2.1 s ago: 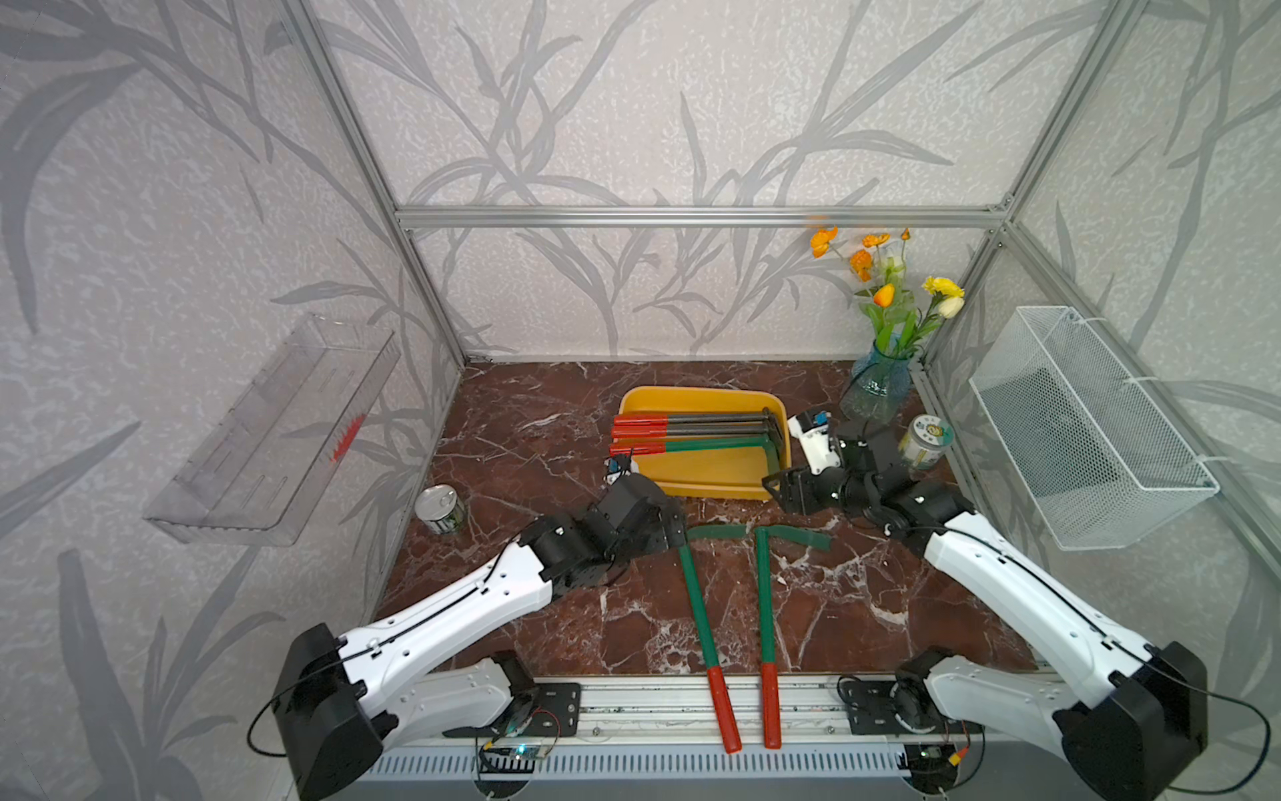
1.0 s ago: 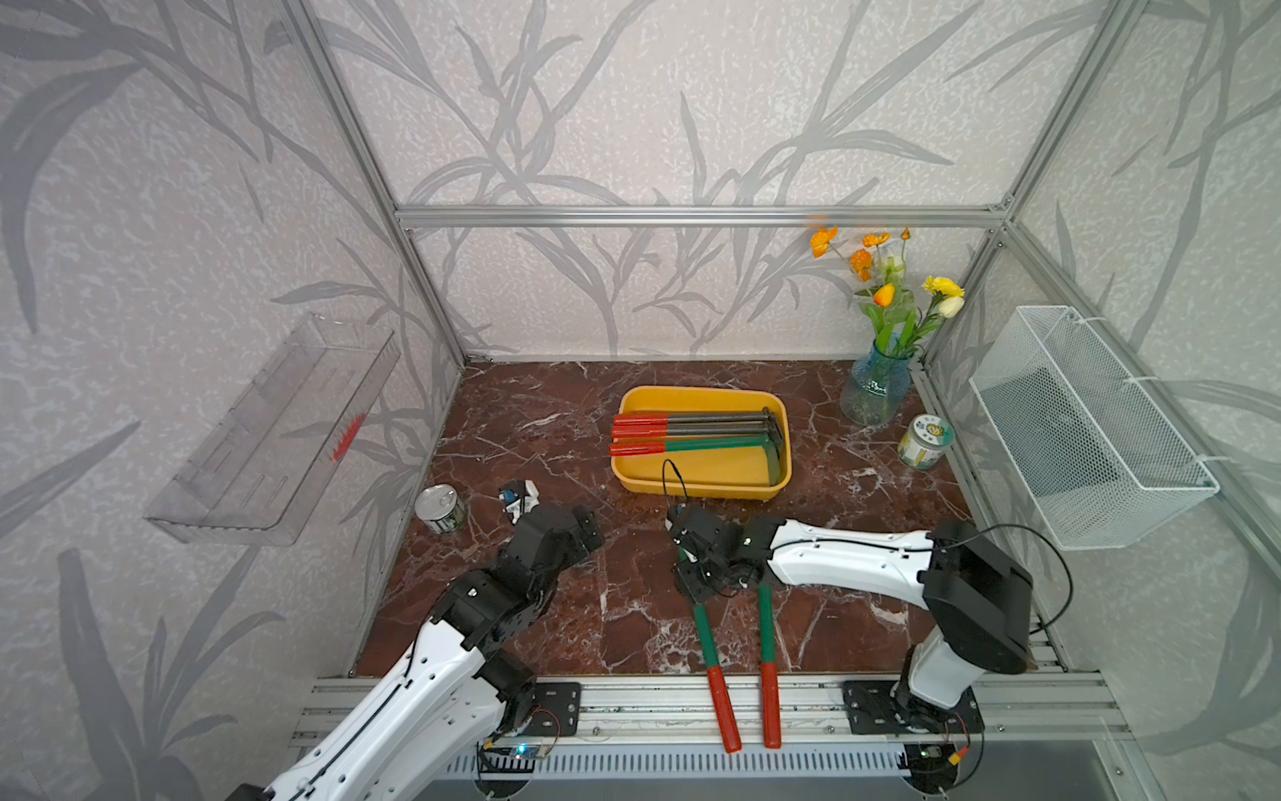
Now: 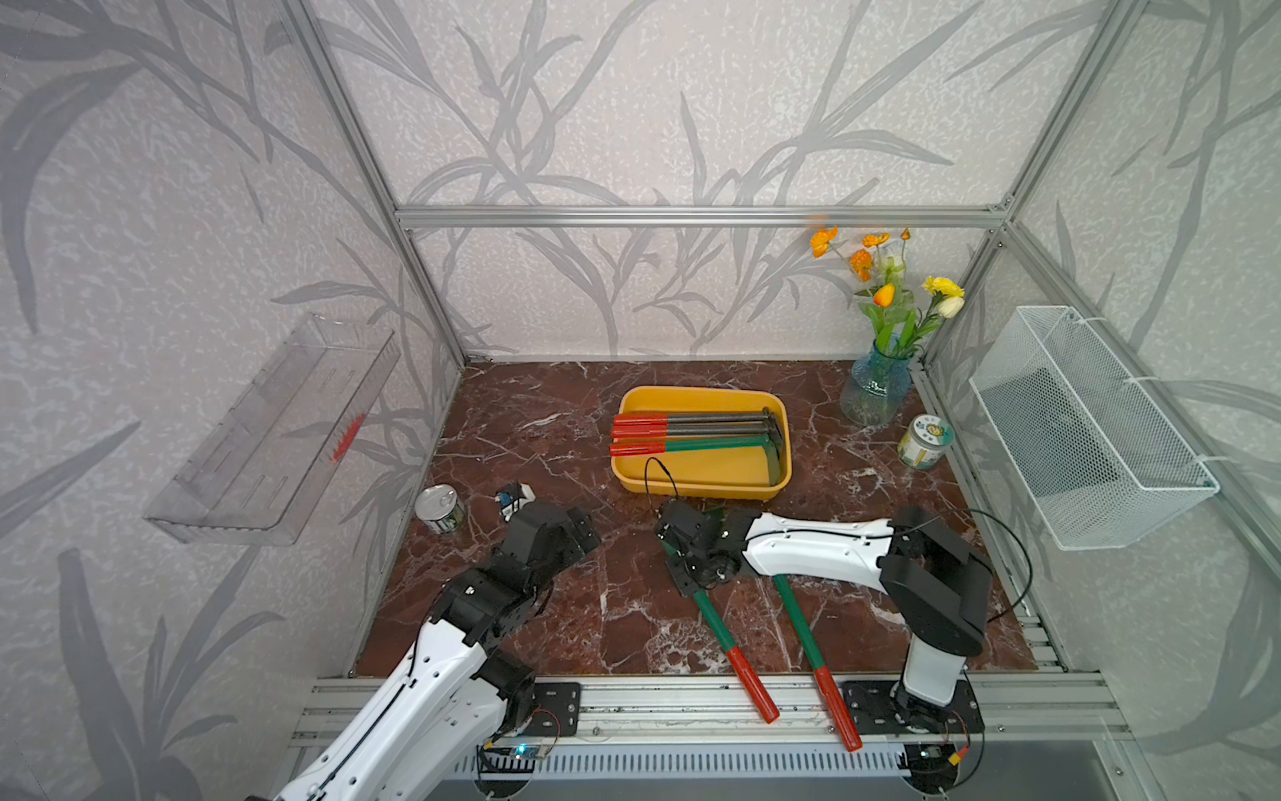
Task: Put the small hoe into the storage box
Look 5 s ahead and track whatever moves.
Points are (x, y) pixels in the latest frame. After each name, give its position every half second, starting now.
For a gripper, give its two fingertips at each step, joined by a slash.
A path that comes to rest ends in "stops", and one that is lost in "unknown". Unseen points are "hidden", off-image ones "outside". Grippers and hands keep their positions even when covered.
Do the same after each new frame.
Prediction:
green hoe with red grip: (719, 623) (693, 569) (685, 451) (684, 419) (692, 392) (691, 378) (691, 378) (677, 390) (664, 402) (659, 409) (660, 412)
robot's left gripper: (544, 546)/(590, 518) (543, 547)/(588, 519) (577, 520)/(615, 497) (615, 494)/(641, 468) (617, 479)/(629, 445) (617, 464)/(623, 427) (627, 442)/(631, 406) (621, 421)/(621, 397) (622, 402)/(621, 389) (614, 398)/(613, 389) (622, 402)/(623, 393)
robot's right gripper: (679, 576)/(688, 570) (658, 514)/(668, 509) (689, 401)/(700, 402) (718, 370)/(723, 375) (711, 368)/(715, 372) (706, 353)/(709, 355) (707, 353)/(710, 356) (720, 370)/(722, 372) (693, 405)/(696, 406) (686, 402)/(688, 404) (691, 411)/(700, 415)

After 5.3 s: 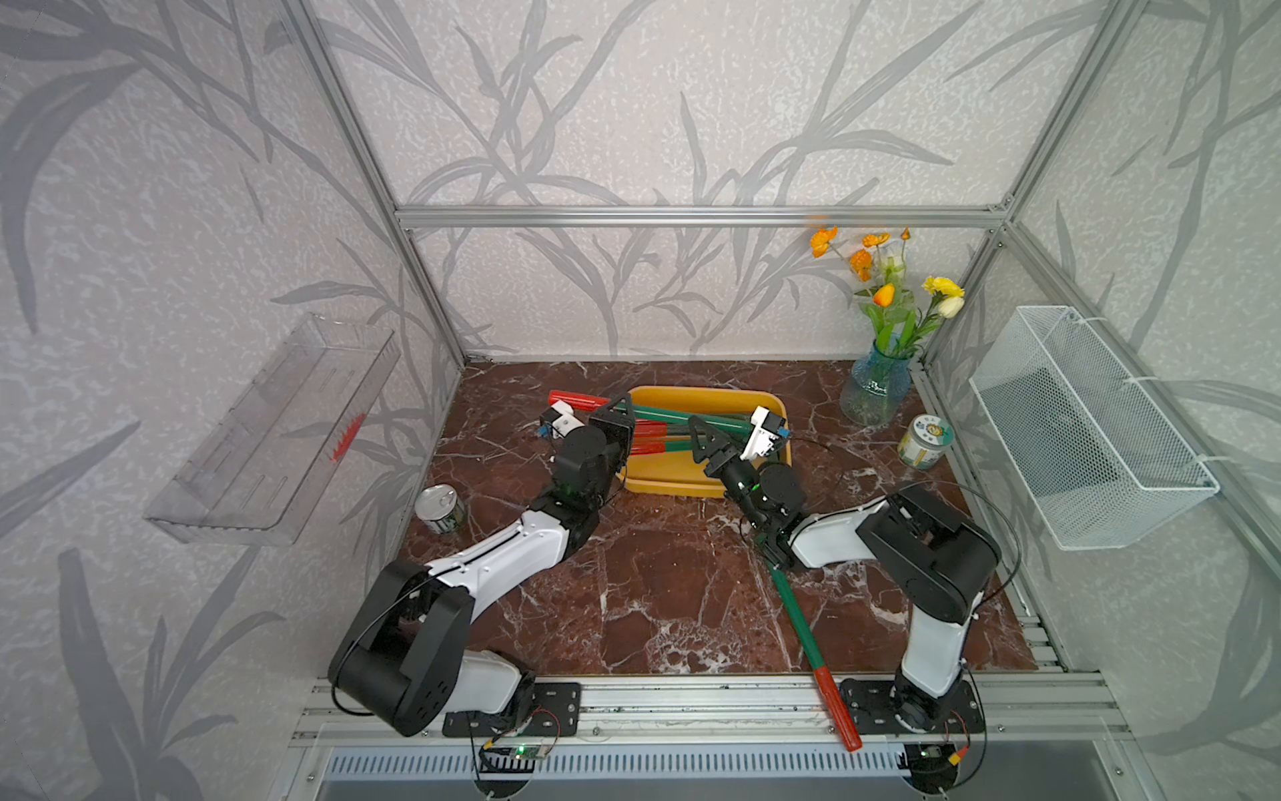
green hoe with red grip: (660, 415) (653, 390) (651, 381) (662, 403) (660, 409) (657, 411) (653, 414) (650, 419) (668, 419) (683, 449) (690, 457)
robot's left gripper: (625, 404)/(626, 395) (624, 379)/(626, 371) (628, 363)/(632, 357) (646, 375)/(650, 371) (645, 376)/(649, 372) (646, 377)/(649, 373) (642, 378)/(646, 375) (637, 402)/(652, 393) (617, 439)/(639, 426) (596, 439)/(620, 425) (593, 441)/(617, 428)
robot's right gripper: (693, 418)/(708, 423) (695, 447)/(711, 450) (719, 387)/(746, 370) (709, 440)/(722, 414) (692, 456)/(701, 429) (677, 466)/(682, 454) (677, 458)/(682, 450) (680, 464)/(684, 456) (699, 445)/(703, 435) (725, 480)/(727, 470) (728, 475)/(730, 464)

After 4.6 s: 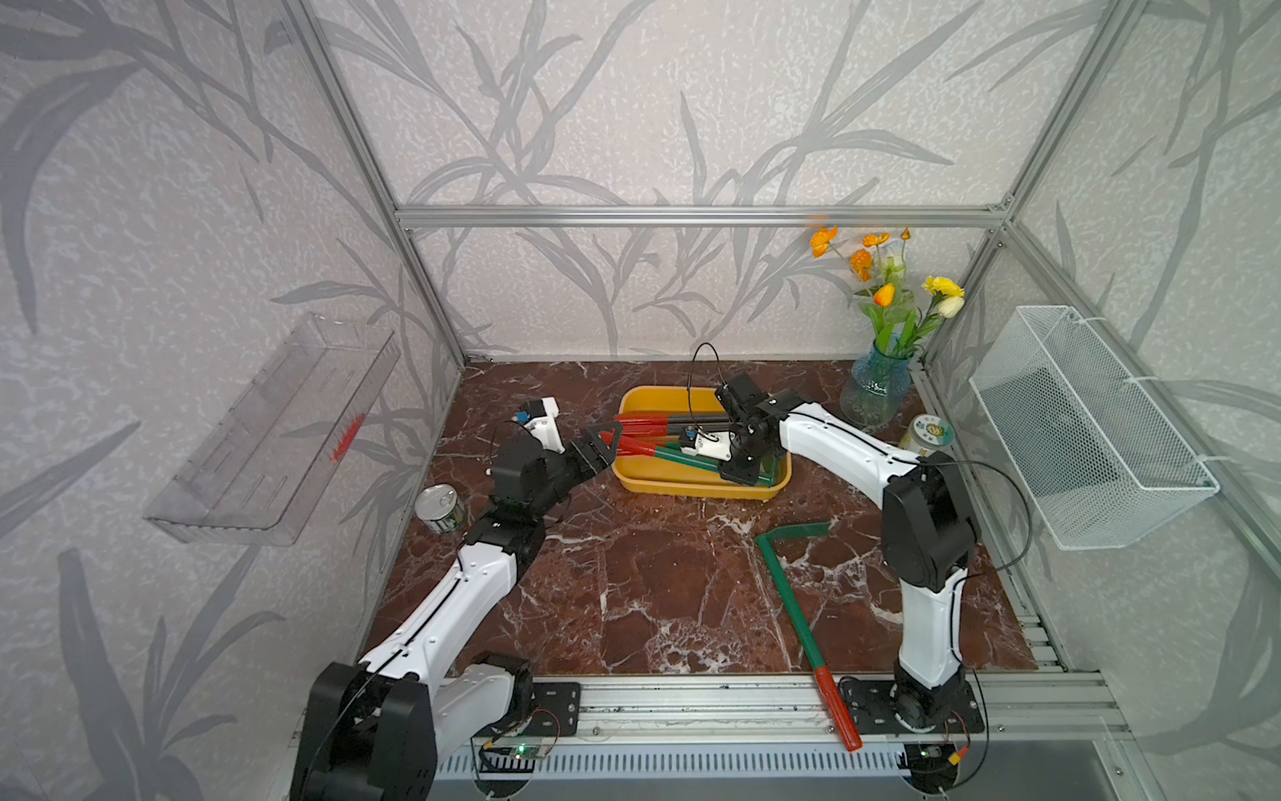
robot's right gripper: (724, 478)/(727, 467) (728, 476)/(730, 466) (725, 481)/(728, 467) (727, 481)/(731, 466) (664, 407)/(670, 391) (633, 434)/(637, 421) (634, 441)/(636, 429) (633, 450)/(635, 439) (631, 455)/(633, 445) (631, 454)/(634, 445) (636, 471)/(638, 461)

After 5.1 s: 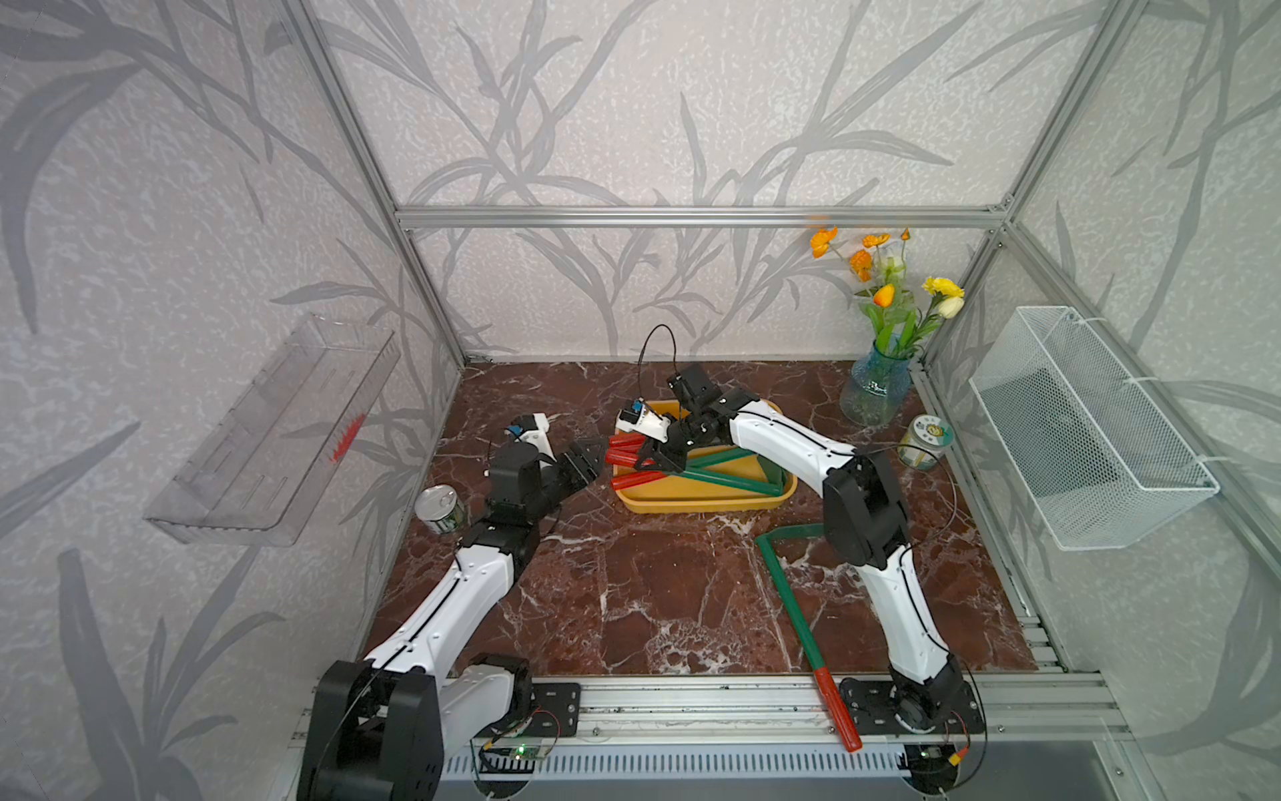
robot's left gripper: (582, 456)/(604, 443) (624, 492)/(647, 485) (621, 484)/(622, 483) (619, 474)/(619, 474) (618, 483)/(619, 482) (624, 488)/(625, 487) (615, 466)/(616, 466) (596, 441)/(597, 441) (577, 450)/(578, 450) (568, 451)/(579, 446) (585, 459)/(605, 450)
robot's right gripper: (636, 466)/(638, 456) (637, 451)/(640, 442) (637, 450)/(640, 440) (638, 445)/(641, 436) (638, 444)/(641, 436) (639, 446)/(642, 438) (640, 452)/(643, 443) (641, 457)/(644, 448) (642, 476)/(643, 463) (653, 449)/(663, 419) (738, 496)/(763, 477)

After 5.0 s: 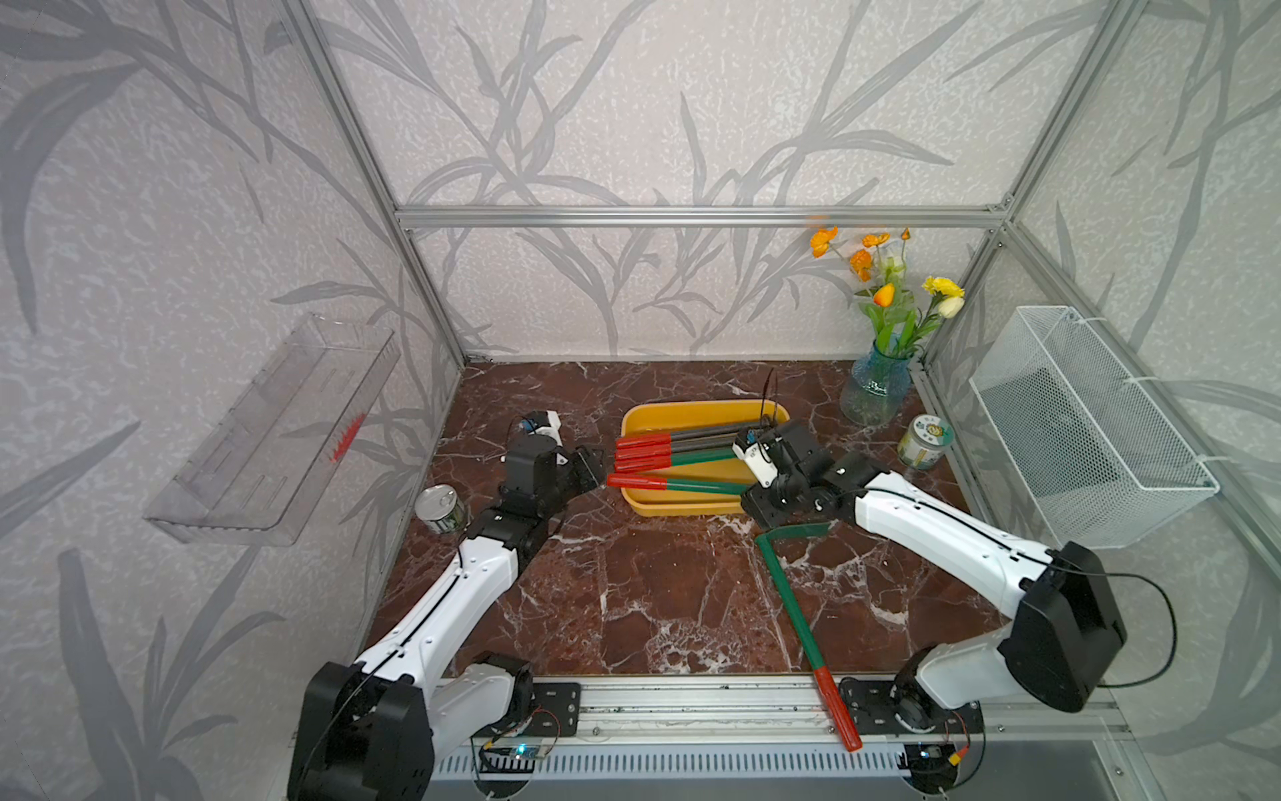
green hoe with red grip: (807, 631) (807, 631) (807, 631) (795, 601) (774, 537) (706, 407) (682, 351) (679, 332) stops
robot's left gripper: (586, 459)/(606, 450) (586, 460)/(613, 449) (586, 461)/(613, 449) (583, 463)/(610, 450) (593, 460)/(617, 447) (624, 450)/(634, 435) (635, 441)/(637, 421) (627, 402)/(624, 383) (639, 407)/(635, 387) (639, 395)/(635, 376) (637, 381)/(632, 364)
robot's right gripper: (743, 506)/(768, 487) (761, 558)/(789, 545) (772, 585)/(786, 579) (763, 577)/(774, 573) (753, 474)/(762, 471) (705, 355)/(708, 355) (704, 284)/(707, 281) (689, 300)/(692, 297) (696, 263)/(699, 258) (692, 280)/(695, 276) (700, 282)/(703, 278)

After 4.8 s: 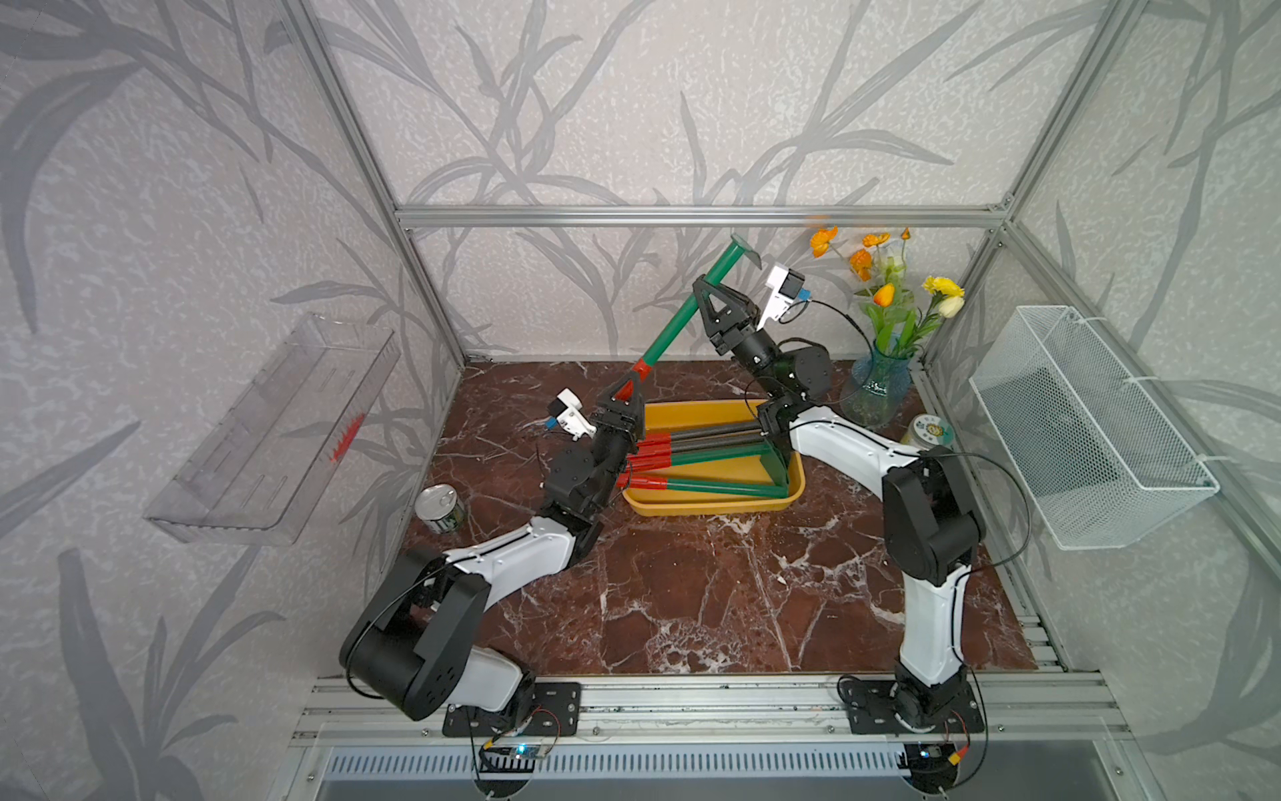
green hoe with red grip: (679, 324) (670, 337) (660, 344) (658, 337) (657, 344) (662, 359) (674, 372) (689, 382) (675, 370) (641, 392) (634, 400)
robot's left gripper: (638, 391)/(634, 373) (635, 368)/(630, 354) (619, 359)/(616, 351) (614, 340)/(610, 334) (612, 341)/(608, 335) (615, 345)/(613, 339) (626, 350)/(626, 343) (643, 346)/(644, 340) (631, 344)/(632, 338) (607, 362)/(611, 357) (606, 359)/(610, 355)
robot's right gripper: (697, 280)/(700, 277) (704, 296)/(707, 293) (701, 321)/(704, 319) (704, 319)/(706, 317) (703, 333)/(705, 331) (700, 357)/(708, 353) (698, 399)/(708, 398) (702, 435)/(710, 433) (700, 414)/(705, 413) (708, 390)/(720, 387) (700, 406)/(712, 398)

